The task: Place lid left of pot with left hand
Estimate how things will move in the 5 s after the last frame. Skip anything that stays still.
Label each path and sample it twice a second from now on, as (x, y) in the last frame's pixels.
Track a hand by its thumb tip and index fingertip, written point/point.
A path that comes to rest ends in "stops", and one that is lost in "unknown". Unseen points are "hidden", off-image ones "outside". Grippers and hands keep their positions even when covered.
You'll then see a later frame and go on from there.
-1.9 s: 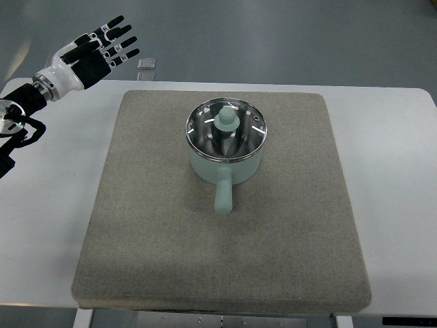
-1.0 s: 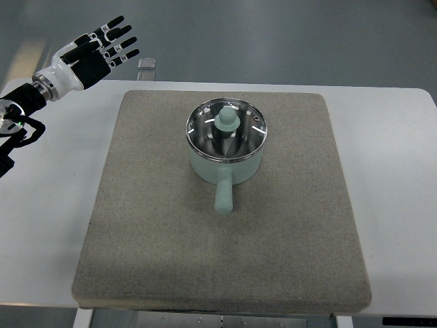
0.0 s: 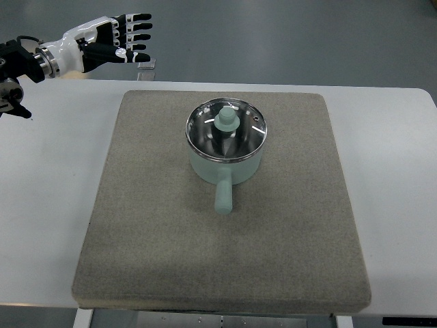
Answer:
black and white robot hand: (149, 58)/(150, 16) (172, 68)/(189, 12) (184, 79)/(220, 25) (195, 97)/(236, 52) (205, 115)/(252, 79) (210, 128)/(259, 99) (212, 127)/(250, 107) (217, 123)/(241, 113) (219, 121)/(238, 115) (221, 120)/(239, 115) (220, 116)/(238, 111)

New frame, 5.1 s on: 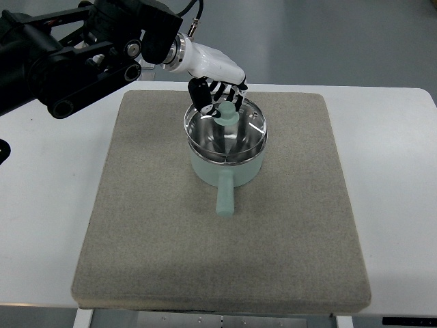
glass lid with mint green knob: (225, 124) (205, 102) (148, 88) (145, 105) (142, 123) (148, 135) stops
black and white robot hand: (219, 115)/(237, 110) (197, 93)/(215, 87) (139, 80)/(155, 71) (136, 99)/(151, 89) (134, 118)/(148, 108) (135, 126)/(157, 103) (145, 114)/(166, 65) (152, 74)/(147, 30) (145, 47)/(138, 16) (131, 39)/(129, 22) (139, 42)/(132, 32)

